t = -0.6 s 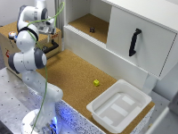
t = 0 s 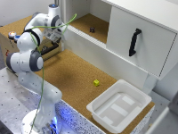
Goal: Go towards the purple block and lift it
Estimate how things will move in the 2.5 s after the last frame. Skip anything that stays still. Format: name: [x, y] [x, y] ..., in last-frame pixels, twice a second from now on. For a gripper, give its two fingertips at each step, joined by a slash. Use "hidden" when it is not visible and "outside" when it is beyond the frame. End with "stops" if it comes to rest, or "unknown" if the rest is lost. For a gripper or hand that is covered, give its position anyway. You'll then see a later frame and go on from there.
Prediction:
gripper: [62, 42]/[55, 38] [75, 37]/[68, 33] [86, 32]/[78, 29] [93, 29]/[85, 26] [95, 28]/[87, 25] [95, 28]/[89, 26]

